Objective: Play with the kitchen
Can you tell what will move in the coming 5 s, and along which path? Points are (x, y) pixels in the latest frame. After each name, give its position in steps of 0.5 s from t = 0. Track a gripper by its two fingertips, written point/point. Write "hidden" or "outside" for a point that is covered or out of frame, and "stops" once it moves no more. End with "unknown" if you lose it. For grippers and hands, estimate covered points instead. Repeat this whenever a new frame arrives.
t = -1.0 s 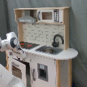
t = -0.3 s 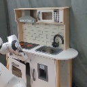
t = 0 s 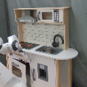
white oven door with window: (18, 74) (17, 75) (17, 75) (15, 76) (13, 76) (12, 77) (11, 77) (9, 77) (7, 77) (6, 77) (6, 77)
gripper: (22, 61)/(26, 62) (24, 62)/(24, 62) (24, 64)/(24, 64) (23, 66)/(23, 66) (20, 67)/(20, 67) (19, 69)/(19, 69) (17, 69)/(17, 69) (15, 70)/(15, 70) (11, 70)/(11, 70) (8, 69)/(8, 69) (9, 66)/(8, 71)

